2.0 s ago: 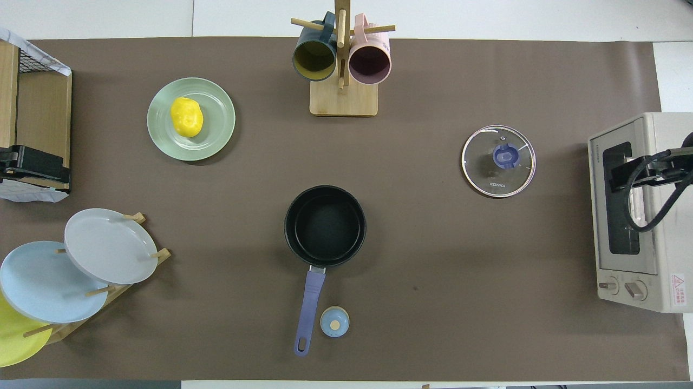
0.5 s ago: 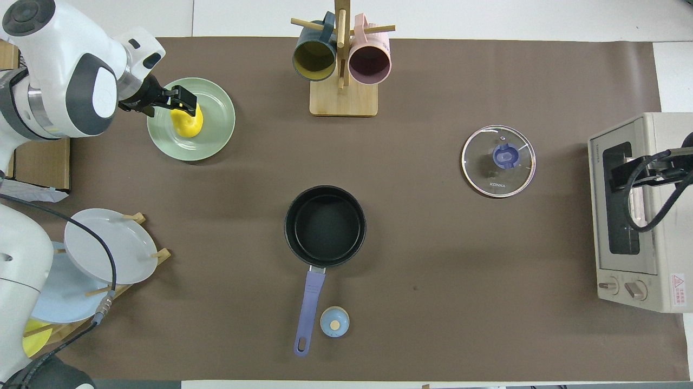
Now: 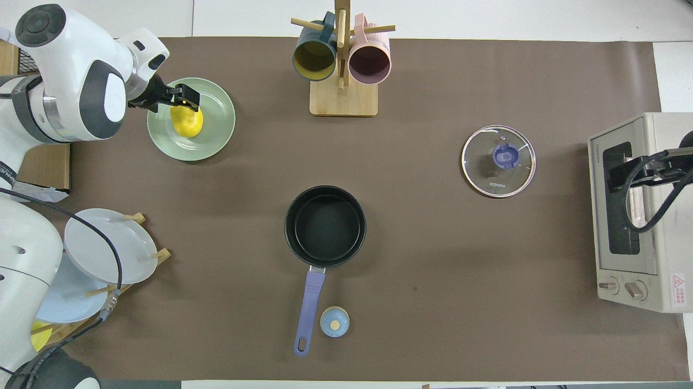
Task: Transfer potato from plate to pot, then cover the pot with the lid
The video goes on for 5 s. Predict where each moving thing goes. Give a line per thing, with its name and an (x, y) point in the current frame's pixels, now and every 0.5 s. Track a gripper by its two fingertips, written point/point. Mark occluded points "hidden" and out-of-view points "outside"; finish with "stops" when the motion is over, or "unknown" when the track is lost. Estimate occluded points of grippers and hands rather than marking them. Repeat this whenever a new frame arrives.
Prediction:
yellow potato: (186, 117) (186, 117) (184, 117) (177, 120) (263, 185) (320, 227) (330, 238) (331, 241) (329, 236) stops
glass lid with blue knob: (498, 161) (498, 161) (498, 161) (498, 161) (498, 161) (498, 161) (498, 161) (499, 159) (504, 163) (499, 175) (473, 181)
robot's left gripper: (194, 105)/(156, 107) (197, 109)/(161, 112) (195, 108)/(170, 110) (187, 103)/(158, 109) (280, 173)/(247, 180) (332, 210)/(302, 214) (341, 224)/(313, 227) (343, 229)/(316, 230) (340, 226)/(314, 226) (341, 225)/(313, 225) (337, 220)/(296, 219)
robot's right gripper: (673, 181)/(613, 185) (647, 156)/(591, 161) (583, 146)/(536, 152) (541, 150)/(500, 156) (525, 150)/(487, 157) (522, 152)/(485, 160) (521, 153)/(489, 160) (517, 152)/(491, 158) (523, 148)/(495, 156) (528, 161)/(497, 171) (499, 168)/(467, 178)

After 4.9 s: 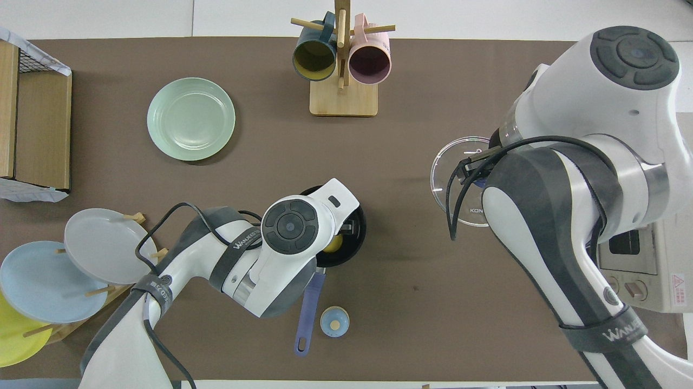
glass lid with blue knob: (476, 182) (459, 178) (362, 194) hidden hidden (327, 224) stops
robot's left gripper: (343, 224)/(303, 224) (254, 179)/(206, 180) (112, 162)/(57, 161) (86, 180)/(30, 178) (58, 185)/outside (60, 187)/outside (57, 182)/outside (56, 182)/outside (54, 181)/outside (53, 181)/outside (43, 183)/outside
robot's right gripper: (499, 168)/(467, 178) (481, 166)/(449, 176) (385, 187)/(352, 191) (328, 222)/(296, 222) (337, 225)/(306, 226) (340, 228)/(310, 229) (341, 227)/(311, 229) (339, 223)/(310, 225) (340, 221)/(310, 224) (347, 220)/(304, 223) (402, 192)/(352, 194)

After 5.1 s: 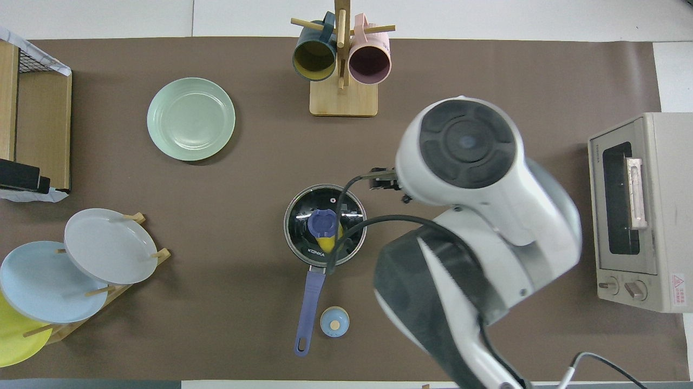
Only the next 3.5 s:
robot's left gripper: (39, 184)/outside (22, 189)/outside (35, 199)/outside (71, 203)/(10, 203) (70, 197)/(9, 197) (66, 193)/(5, 194) stops
robot's right gripper: (448, 177)/(396, 180) (615, 182)/(554, 189) (626, 184)/(565, 191) (650, 184)/(589, 185) (661, 184)/(600, 184) (664, 183)/(603, 183) (669, 175)/(609, 174) (669, 171)/(609, 169)

